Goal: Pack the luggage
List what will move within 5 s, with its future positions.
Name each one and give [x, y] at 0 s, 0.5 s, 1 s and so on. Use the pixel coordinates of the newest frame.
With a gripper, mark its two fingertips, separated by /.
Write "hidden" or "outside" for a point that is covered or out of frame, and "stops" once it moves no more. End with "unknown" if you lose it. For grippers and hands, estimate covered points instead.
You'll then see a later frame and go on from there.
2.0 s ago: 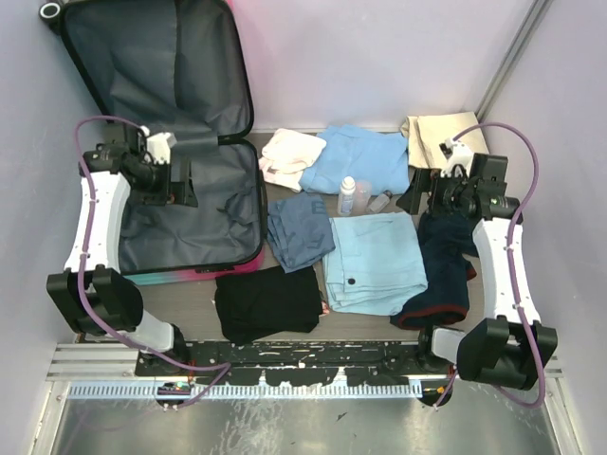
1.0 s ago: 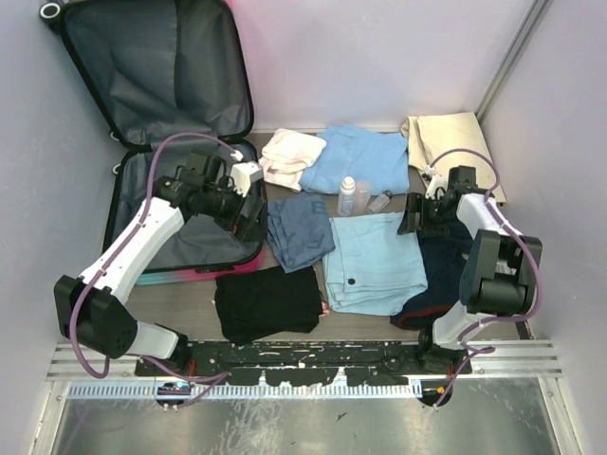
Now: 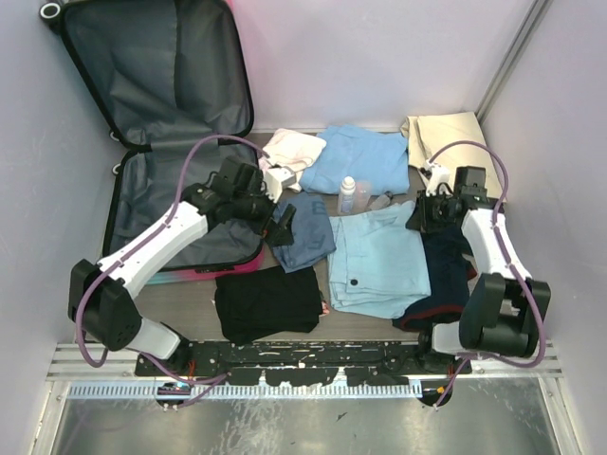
light blue folded shorts: [378, 263] [390, 270] [393, 271] [393, 271] [396, 263] [358, 218] [280, 195] [211, 191] [209, 207] stops
robot's left gripper: [275, 221]/[294, 241] [326, 254]/[349, 273] [335, 264]/[363, 274] [350, 266]/[364, 268] [362, 260]/[365, 261] [330, 211]/[333, 213] [233, 188]/[236, 188] [171, 196]/[174, 196] [176, 206]/[178, 205] [171, 205]/[183, 203] [159, 190]/[188, 192]
robot's right gripper: [409, 226]/[410, 225] [427, 239]/[429, 238] [427, 239]/[429, 239] [426, 240]/[428, 239] [429, 235]/[431, 235] [418, 190]/[420, 189] [309, 154]/[311, 153] [240, 160]/[241, 159] [236, 173]/[247, 166] [238, 164]/[260, 149] [297, 183]/[318, 166]

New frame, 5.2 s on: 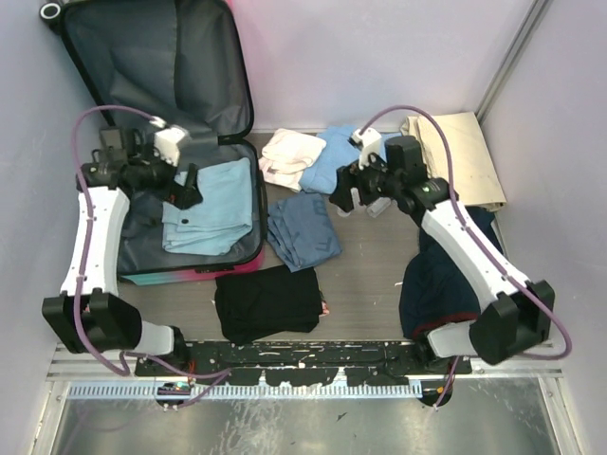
black garment: [268, 303] [268, 303] [268, 303] [267, 304] [264, 304] [250, 301] [211, 278] [172, 252] [156, 229] [154, 209] [154, 206]
robot's left gripper: [176, 183]/[203, 198] [270, 276]/[265, 308] [318, 281]/[292, 303] [325, 301]/[301, 310] [309, 307]/[309, 308] [267, 282]/[267, 283] [211, 228]/[212, 229] [144, 211]/[144, 212] [145, 175]/[145, 176] [165, 160]/[165, 161] [166, 124]/[179, 155]
robot's right gripper: [330, 199]/[351, 185] [363, 215]/[387, 208] [375, 209]/[399, 206] [382, 207]/[406, 206] [384, 206]/[408, 205] [384, 207]/[406, 205] [382, 204]/[402, 203] [381, 203]/[401, 202] [381, 203]/[401, 202] [380, 202]/[400, 201] [389, 192]/[413, 188]

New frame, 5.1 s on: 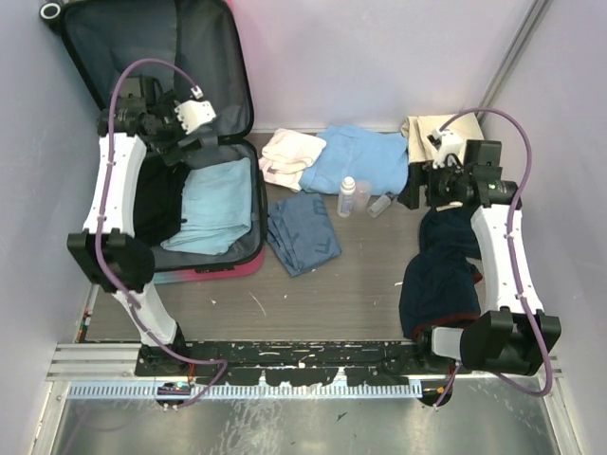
cream folded garment: [454, 160] [454, 160] [454, 160] [454, 160] [454, 160] [455, 160] [463, 154] [467, 148] [419, 121] [329, 91] [240, 122]
robot's left gripper: [170, 122]/[186, 154] [226, 172]/[239, 203] [226, 175]/[242, 204] [229, 176]/[245, 204] [231, 177]/[245, 205] [232, 169]/[248, 196] [234, 164]/[253, 189] [242, 156]/[264, 177] [226, 152]/[252, 166] [172, 153]/[202, 154] [123, 163]/[154, 151]
robot's right gripper: [400, 198]/[425, 193] [434, 199]/[459, 199] [407, 161]/[436, 154] [419, 164]/[447, 155] [412, 167]/[439, 157] [426, 160]/[426, 159] [450, 142]/[450, 142] [473, 131]/[473, 130] [436, 100]/[437, 99] [344, 56]/[345, 55] [234, 91]/[234, 91]

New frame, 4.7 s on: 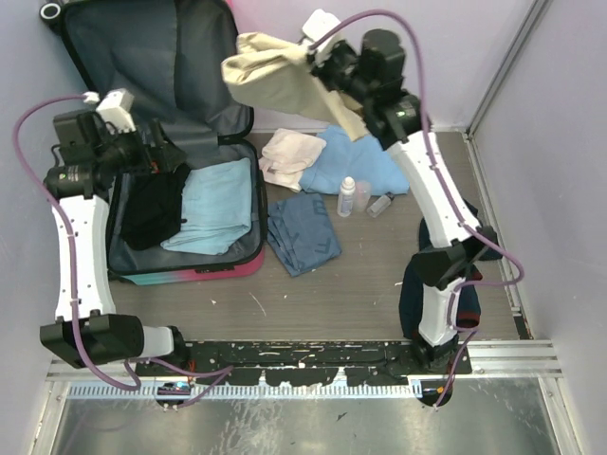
cream folded garment: [293, 82] [212, 143] [193, 172] [194, 199] [194, 202] [194, 200] [188, 200] stops
robot's left gripper: [154, 156]/[185, 153] [113, 163]/[145, 151] [102, 158]/[134, 144] [117, 187]/[148, 177] [132, 210]/[157, 199] [153, 203]/[154, 202] [138, 196]/[140, 195] [115, 171]/[149, 167] [215, 165]/[239, 183] [304, 229]/[309, 251] [317, 245]/[322, 266]
robot's right gripper: [305, 53]/[306, 52] [203, 113]/[203, 112] [173, 162]/[173, 161] [186, 242]/[188, 214] [204, 202]/[213, 176] [231, 217]/[239, 204] [224, 201]/[234, 187] [232, 168]/[252, 143] [307, 157]/[331, 141] [366, 151]/[393, 143] [378, 155]/[406, 149]

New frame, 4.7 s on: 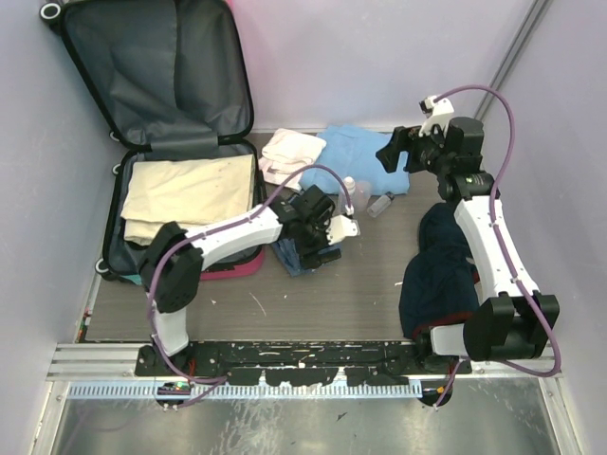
slate blue folded shirt: [303, 232] [304, 234] [296, 216] [247, 184] [149, 184] [99, 222] [146, 242] [158, 245] [166, 246] stops
robot's left gripper: [311, 241]/[317, 265] [318, 249]/[320, 256] [317, 225]/[318, 226] [254, 162]/[255, 162] [138, 164]/[139, 164] [93, 199]/[94, 199] [165, 228]/[167, 228] [193, 240]/[194, 240] [185, 232]/[213, 237] [252, 188]/[271, 209] [325, 180]/[336, 202]
robot's right gripper: [376, 154]/[404, 148] [378, 155]/[406, 149] [378, 155]/[406, 150] [378, 159]/[405, 152] [374, 159]/[400, 153] [373, 160]/[398, 153] [373, 164]/[398, 157] [373, 168]/[398, 160] [374, 169]/[399, 161] [366, 182]/[389, 171] [377, 190]/[400, 182]

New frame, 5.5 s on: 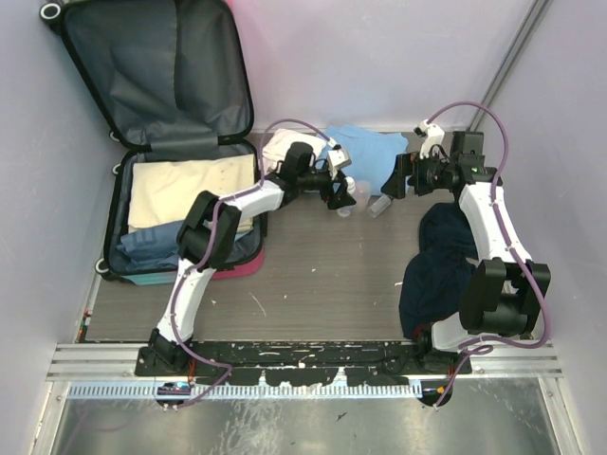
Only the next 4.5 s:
white spray bottle: [346, 196] [320, 199] [250, 192] [215, 230] [227, 248] stops
translucent pink bottle: [360, 196] [360, 196] [360, 196] [360, 196] [360, 196] [360, 196] [361, 196] [362, 198] [333, 193] hidden
robot's left gripper: [349, 182]/[356, 201] [333, 194]/[337, 204] [250, 170]/[255, 183] [227, 227]/[228, 239] [232, 232]/[230, 255] [289, 184]/[297, 210] [339, 184]/[353, 204] [363, 184]/[371, 198] [349, 192]/[354, 204] [250, 187]/[253, 202]
robot's right gripper: [383, 189]/[407, 183] [382, 188]/[405, 182] [379, 188]/[402, 182] [379, 190]/[402, 183] [380, 190]/[403, 183] [381, 189]/[404, 182] [391, 185]/[416, 180] [403, 184]/[429, 181] [403, 184]/[429, 181] [396, 191]/[421, 188]

